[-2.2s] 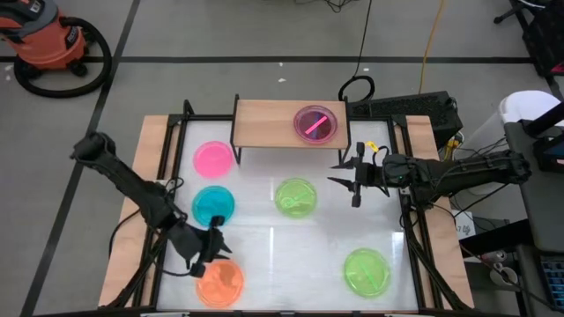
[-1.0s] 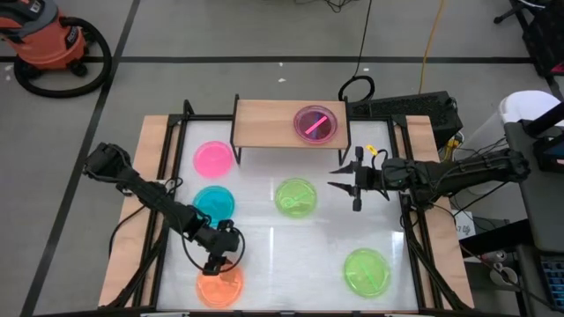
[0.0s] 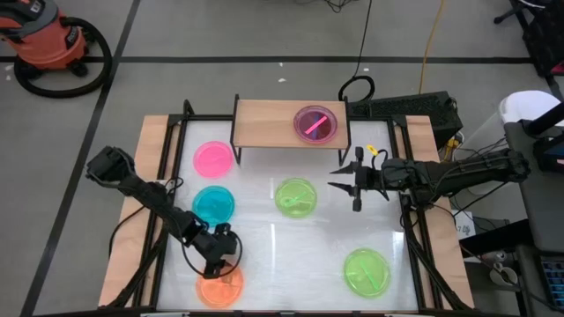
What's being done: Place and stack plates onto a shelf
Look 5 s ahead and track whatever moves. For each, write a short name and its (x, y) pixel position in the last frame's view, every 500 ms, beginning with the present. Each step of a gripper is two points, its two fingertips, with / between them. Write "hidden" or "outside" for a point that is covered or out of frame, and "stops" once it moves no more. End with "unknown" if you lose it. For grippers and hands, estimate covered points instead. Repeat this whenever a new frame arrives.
orange plate: (219, 284) (220, 283) (220, 285) (219, 287) (219, 287) (223, 286) (256, 226) (294, 151) (310, 120) (315, 119) (315, 124)
robot's left gripper: (233, 254)/(231, 266) (232, 260)/(230, 264) (231, 260)/(231, 260) (231, 259)/(228, 266) (229, 263)/(227, 269) (230, 267)/(230, 267) (260, 211)/(260, 211) (278, 118)/(278, 118) (300, 99)/(300, 99) (298, 99)/(301, 102) (294, 96)/(297, 105)

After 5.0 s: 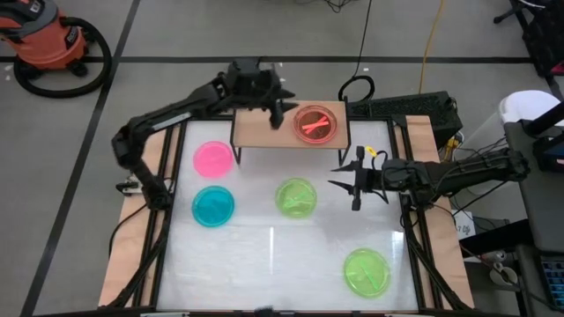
green plate: (367, 272) (367, 272) (367, 272) (367, 272) (367, 273) (367, 273) (364, 274) (346, 257) (318, 214) (293, 160) (275, 126)
robot's left gripper: (294, 96)/(297, 105) (275, 131)/(277, 145) (252, 154)/(254, 167) (252, 155)/(253, 167) (253, 157)/(254, 169) (254, 159)/(255, 171) (254, 160)/(255, 171) (254, 177)/(253, 189) (255, 177)/(253, 189) (238, 150)/(240, 161) (232, 143)/(235, 154)
robot's right gripper: (328, 180)/(329, 171) (329, 181)/(330, 173) (342, 211)/(341, 203) (356, 250)/(355, 244) (358, 253)/(357, 247) (359, 254)/(358, 250) (357, 252)/(357, 252) (344, 241)/(344, 241) (329, 186)/(329, 186) (309, 131)/(309, 131) (286, 95)/(286, 95)

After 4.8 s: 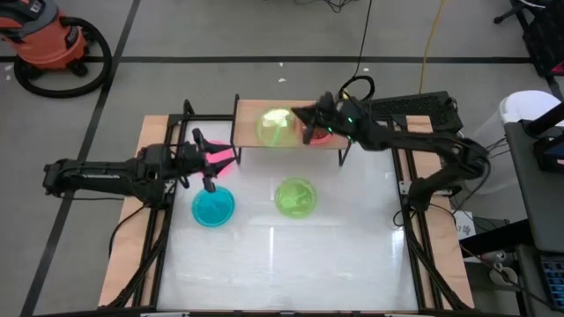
green plate: (278, 128) (272, 123) (267, 119) stops
pink plate: (213, 159) (213, 159) (213, 159) (213, 159) (213, 159) (213, 159) (213, 158) (213, 157) (211, 156) (192, 135) (241, 124)
robot's left gripper: (232, 146)/(235, 157) (231, 138)/(235, 148) (230, 135)/(234, 145) (230, 136)/(234, 145) (232, 145)/(236, 154) (231, 160)/(235, 169) (224, 165)/(228, 174) (219, 165)/(222, 172) (218, 170)/(218, 170) (204, 151)/(204, 151) (246, 142)/(246, 142)
robot's right gripper: (292, 108)/(292, 108) (282, 97)/(282, 97) (280, 101)/(280, 101) (280, 101)/(281, 100) (278, 106)/(279, 101) (297, 154)/(297, 148) (319, 172)/(320, 166) stops

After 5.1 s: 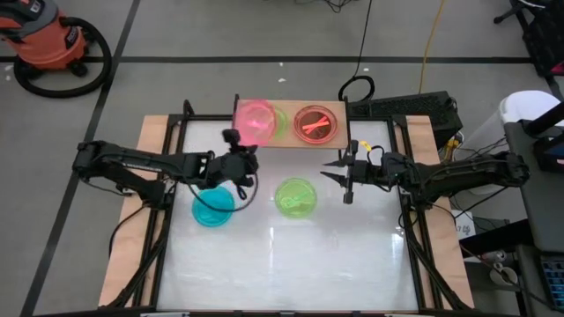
pink plate: (255, 122) (262, 127) (263, 128) (263, 128) (263, 127) (266, 123) stops
robot's left gripper: (256, 145)/(256, 145) (264, 145)/(264, 146) (260, 135)/(263, 143) (256, 137)/(260, 146) (264, 152)/(266, 161) (262, 145)/(265, 153) (266, 151)/(269, 160) (256, 149)/(260, 158) (228, 146)/(233, 155) stops
robot's right gripper: (320, 171)/(321, 164) (320, 171)/(321, 165) (320, 172)/(321, 166) (320, 172)/(321, 166) (320, 172)/(321, 166) (320, 172)/(321, 166) (320, 182)/(321, 175) (313, 191)/(312, 185) (308, 218)/(307, 213) (305, 215)/(304, 210) (302, 211)/(302, 211)

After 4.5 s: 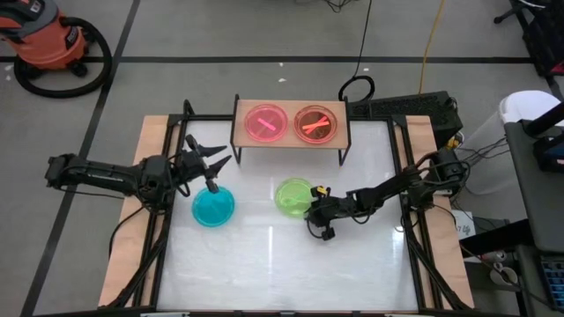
green plate: (295, 197) (287, 191) (280, 173) (273, 116) (270, 115) (269, 127) stops
teal plate: (213, 206) (213, 206) (213, 206) (213, 206) (213, 206) (213, 206) (213, 206) (213, 206) (214, 206) (215, 205) (226, 210)
robot's left gripper: (227, 147)/(232, 156) (227, 147)/(232, 156) (225, 143)/(230, 152) (225, 143)/(230, 151) (225, 143)/(230, 152) (226, 144)/(231, 153) (235, 158)/(239, 167) (240, 194)/(242, 203) (227, 217)/(230, 225) (224, 220)/(226, 226) (230, 231)/(230, 231)
robot's right gripper: (305, 215)/(304, 210) (302, 211)/(302, 211) (282, 196)/(282, 196) (268, 133)/(268, 133) (265, 132)/(265, 131) (262, 145)/(263, 135) (282, 166)/(281, 154) (313, 191)/(313, 179) (321, 185)/(323, 173) (320, 189)/(322, 177) (321, 190)/(322, 179)

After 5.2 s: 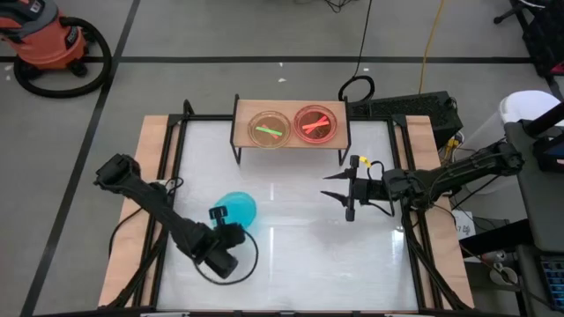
teal plate: (234, 213) (250, 169) (266, 126) stops
robot's left gripper: (237, 232)/(237, 232) (256, 189)/(256, 189) (267, 146)/(267, 146) (270, 140)/(272, 148) (272, 129)/(274, 138) (240, 143)/(242, 149) (218, 153)/(219, 159) (217, 156)/(219, 162) (219, 159)/(221, 163) (223, 167)/(223, 168) (225, 175)/(225, 175)
robot's right gripper: (321, 190)/(322, 179) (321, 190)/(322, 178) (321, 191)/(322, 179) (321, 191)/(322, 179) (322, 192)/(323, 180) (344, 186)/(344, 174) (363, 170)/(364, 163) (359, 178)/(359, 177) (355, 179)/(355, 179) stops

